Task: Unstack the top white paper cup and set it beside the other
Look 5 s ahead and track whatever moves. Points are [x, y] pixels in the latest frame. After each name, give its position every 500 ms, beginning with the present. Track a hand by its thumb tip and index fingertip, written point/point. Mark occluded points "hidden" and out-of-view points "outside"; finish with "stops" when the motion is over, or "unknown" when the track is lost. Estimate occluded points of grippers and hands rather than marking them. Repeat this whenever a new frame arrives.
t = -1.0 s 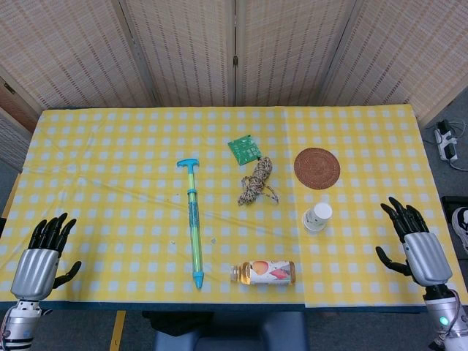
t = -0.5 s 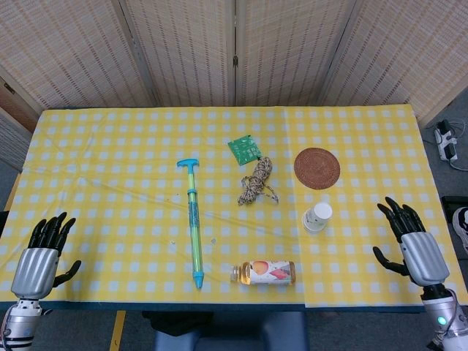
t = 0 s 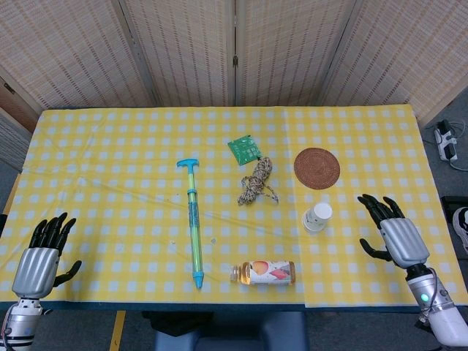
white paper cup: [317, 216] [317, 216] [317, 216] [317, 216] [317, 216] [316, 215] [314, 213] [308, 212] [300, 212] [292, 218] [288, 219]
right robot hand: [361, 239]/[358, 197] [342, 227]/[333, 189] [331, 225]/[319, 193] [326, 223]/[316, 197] [324, 222]/[315, 199] [324, 219]/[316, 200] [323, 217]/[315, 198] [316, 218]/[306, 198] [308, 219]/[297, 199] [299, 223]/[289, 204] [295, 224]/[284, 206]

